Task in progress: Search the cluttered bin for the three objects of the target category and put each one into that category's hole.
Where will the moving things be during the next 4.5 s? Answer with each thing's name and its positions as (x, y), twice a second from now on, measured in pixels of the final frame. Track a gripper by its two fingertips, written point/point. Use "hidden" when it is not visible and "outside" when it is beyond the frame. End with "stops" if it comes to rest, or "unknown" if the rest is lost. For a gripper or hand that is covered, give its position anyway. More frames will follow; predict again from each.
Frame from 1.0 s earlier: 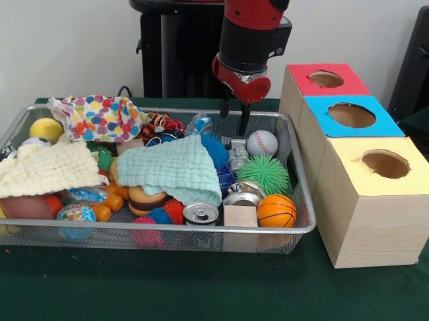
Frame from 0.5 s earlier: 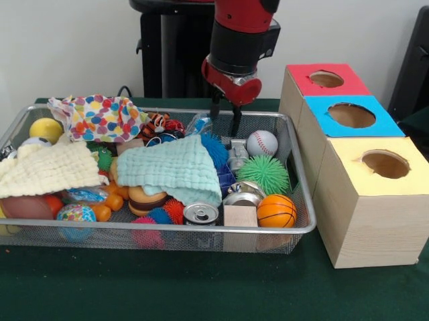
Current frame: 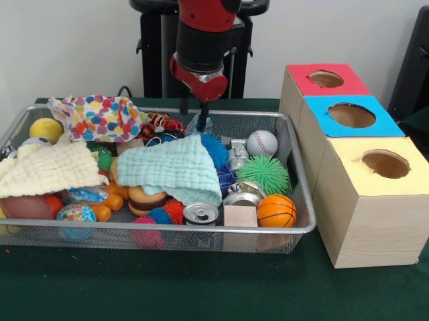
crushed clear plastic bottle with blue label: (202, 130) (208, 131) (210, 134) (209, 132) (212, 134) (221, 134) (222, 83) (235, 49) (289, 43) (320, 50)
gripper: (194, 127)/(181, 115) (189, 130)/(176, 119) (203, 146)/(188, 137) (204, 142)/(190, 134) (201, 141)/(199, 140) (209, 143)/(207, 142) (207, 96)/(206, 95) (223, 50)/(221, 49) (276, 48)/(274, 47) (306, 59)/(303, 58)

